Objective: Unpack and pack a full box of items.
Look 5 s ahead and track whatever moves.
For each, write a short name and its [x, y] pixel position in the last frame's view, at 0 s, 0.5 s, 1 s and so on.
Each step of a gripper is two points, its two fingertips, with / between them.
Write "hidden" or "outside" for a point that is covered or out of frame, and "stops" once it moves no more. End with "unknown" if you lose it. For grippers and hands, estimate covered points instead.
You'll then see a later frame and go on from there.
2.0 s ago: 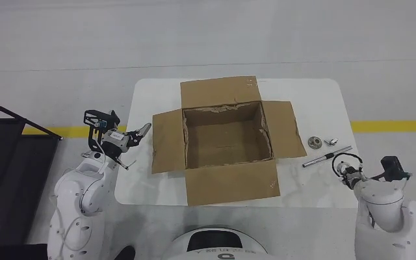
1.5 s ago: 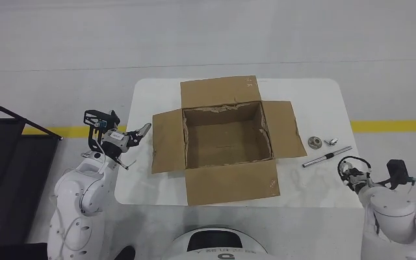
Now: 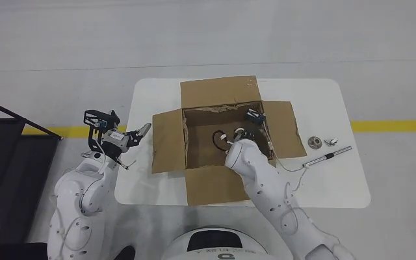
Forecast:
metal rod with black band: [327, 157] [327, 157] [327, 157] [327, 157] [327, 157] [327, 157] [327, 157] [327, 156] [333, 159] [346, 157] [324, 151]
robot's right gripper: [245, 133]/[245, 134] [238, 132]/[246, 136] [275, 132]/[289, 144] [328, 149]/[336, 167] [329, 147]/[334, 163] [327, 147]/[333, 162] [327, 148]/[333, 160] [329, 151]/[333, 159] [332, 155]/[335, 161] [350, 153]/[350, 154] [328, 144]/[328, 146]

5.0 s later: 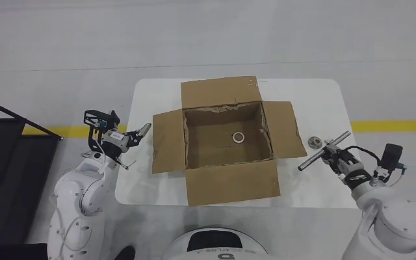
metal rod with black band: [324, 151] [315, 141] [254, 134] [226, 133] [218, 138] [215, 142] stops
robot's right gripper: [328, 144]/[328, 146] [317, 135]/[317, 136] [242, 121]/[243, 122] [225, 134]/[226, 134] [215, 134]/[216, 134] [213, 134]/[220, 137] [215, 127]/[227, 135] [280, 124]/[285, 140] [310, 124]/[314, 159] [335, 128]/[339, 156] [331, 113]/[345, 150]

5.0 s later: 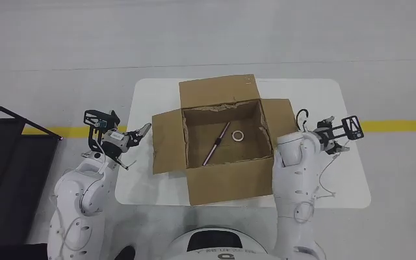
small metal fitting: hidden hidden hidden hidden hidden [324, 135] [320, 135] [299, 132] [256, 134] [220, 145] [221, 149]
robot's right gripper: [332, 114]/[346, 150] [336, 118]/[348, 153] [330, 127]/[349, 159] [329, 129]/[344, 150] [332, 133]/[340, 146] [346, 134]/[346, 135] [316, 133]/[317, 134] [318, 120]/[318, 121] [235, 127]/[236, 127] [224, 143]/[225, 143] [218, 140]/[229, 142]

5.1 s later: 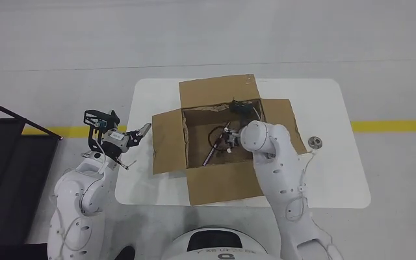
round metal flange: [315, 142] hidden [315, 142] [315, 142] [315, 142] [318, 144] [329, 133] [289, 123] [236, 133] [227, 144] hidden
robot's right gripper: [220, 136]/[230, 138] [302, 120]/[308, 130] [316, 129]/[322, 141] [313, 128]/[322, 143] [311, 132]/[321, 145] [319, 141]/[321, 144] [330, 133]/[331, 136] [296, 118]/[298, 120] [229, 132]/[232, 133] [228, 144]/[231, 144] [230, 144]/[233, 144]

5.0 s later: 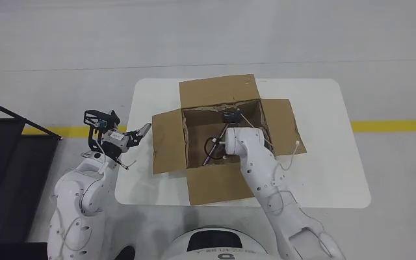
robot's left gripper: [113, 114]/[152, 126] [113, 114]/[152, 126] [113, 114]/[152, 126] [113, 114]/[152, 126] [113, 114]/[152, 126] [113, 114]/[152, 126] [113, 114]/[152, 126] [113, 114]/[152, 126] [105, 122]/[143, 135] [128, 127]/[158, 146] [123, 111]/[159, 123]
robot's right gripper: [230, 144]/[233, 144] [222, 133]/[251, 136] [243, 124]/[271, 134] [314, 95]/[315, 124] [297, 96]/[301, 126] [299, 96]/[293, 123] [257, 110]/[268, 132] [239, 117]/[256, 136] stops

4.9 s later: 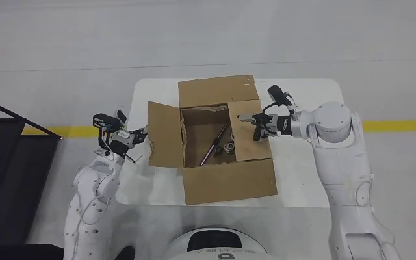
cardboard box: [225, 138] [225, 138] [225, 138] [225, 138] [225, 138] [225, 138] [225, 139] [228, 143] [230, 147] [232, 149] [232, 149]
robot's left gripper: [120, 112]/[155, 124] [146, 104]/[181, 122] [160, 113]/[192, 132] [157, 111]/[190, 129] [154, 109]/[187, 126] [119, 86]/[155, 92] [148, 87]/[179, 97] [151, 78]/[184, 90] [154, 93]/[185, 110] [152, 90]/[186, 109] [162, 106]/[191, 130]
robot's right gripper: [238, 116]/[255, 135] [238, 116]/[255, 135] [238, 116]/[255, 135] [238, 116]/[255, 135] [238, 116]/[255, 135] [238, 116]/[255, 135] [238, 116]/[255, 135] [238, 116]/[255, 135] [238, 116]/[255, 135] [261, 114]/[267, 131] [274, 115]/[270, 130]

